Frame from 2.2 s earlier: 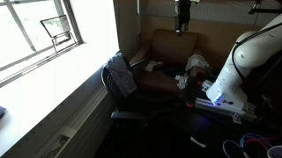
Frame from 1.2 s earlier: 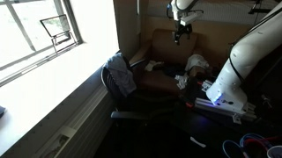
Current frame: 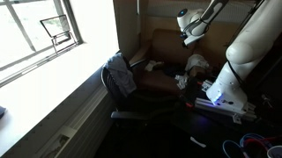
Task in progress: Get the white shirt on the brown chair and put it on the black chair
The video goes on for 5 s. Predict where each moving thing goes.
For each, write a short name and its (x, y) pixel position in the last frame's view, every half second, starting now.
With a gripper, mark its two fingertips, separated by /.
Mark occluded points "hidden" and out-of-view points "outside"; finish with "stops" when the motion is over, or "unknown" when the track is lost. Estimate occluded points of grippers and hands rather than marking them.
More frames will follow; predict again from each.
white shirt: (197, 64) (197, 64) (197, 64) (197, 64) (197, 64) (197, 64) (197, 64) (197, 64) (195, 64) (191, 66) (183, 65)
gripper: (197, 43)/(187, 48) (205, 49)/(197, 55) (203, 51)/(196, 57) (204, 56)/(199, 62) (203, 59)/(200, 63) (205, 58)/(202, 63) (200, 61)/(197, 65) (200, 62)/(198, 64) (194, 62)/(193, 62) (179, 56)/(179, 57) (185, 64)/(184, 65)

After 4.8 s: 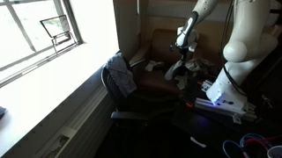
white shirt: (188, 68) (175, 61) (162, 55) (152, 52) (152, 64) (152, 66) (148, 71) (141, 75) (127, 73) (126, 74) (128, 76)
gripper: (184, 63)/(184, 64) (174, 60)/(173, 60) (157, 43)/(157, 44) (152, 28)/(152, 28) (159, 32)/(159, 32) (158, 44)/(158, 43) (152, 53)/(153, 53) (144, 46)/(145, 46) (125, 42)/(126, 43) (122, 43)/(123, 43) (125, 45)/(126, 46)

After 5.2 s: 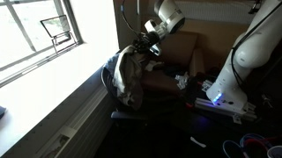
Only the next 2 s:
white shirt: (129, 77) (125, 73) (122, 69) (126, 87) (132, 108)
gripper: (129, 54)/(130, 55) (130, 56)/(131, 57) (116, 41)/(119, 44) (116, 40)/(119, 44) (116, 40)/(128, 48)

